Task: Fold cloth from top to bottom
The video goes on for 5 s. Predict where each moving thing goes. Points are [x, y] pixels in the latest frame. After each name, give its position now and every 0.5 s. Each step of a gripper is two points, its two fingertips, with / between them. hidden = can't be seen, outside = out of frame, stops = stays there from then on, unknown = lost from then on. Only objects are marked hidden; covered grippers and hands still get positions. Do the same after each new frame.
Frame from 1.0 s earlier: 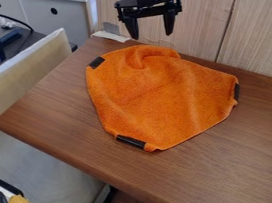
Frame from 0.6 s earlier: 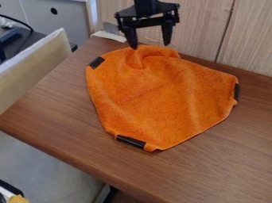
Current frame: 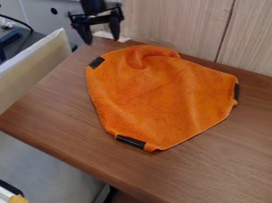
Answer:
orange cloth: [156, 95] [156, 95] [156, 95] [156, 95] [157, 93] [158, 92] [164, 92] [175, 92] [177, 96] stops
black robot gripper: [89, 44]/[116, 41] [78, 55]/[102, 53] [82, 62]/[98, 61] [88, 66]/[96, 65] [99, 59]/[107, 58] [111, 51]/[117, 50] [139, 44]/[145, 43] [180, 45]/[187, 45] [183, 73]/[189, 74] [177, 89]/[187, 91] [169, 87]/[191, 92]

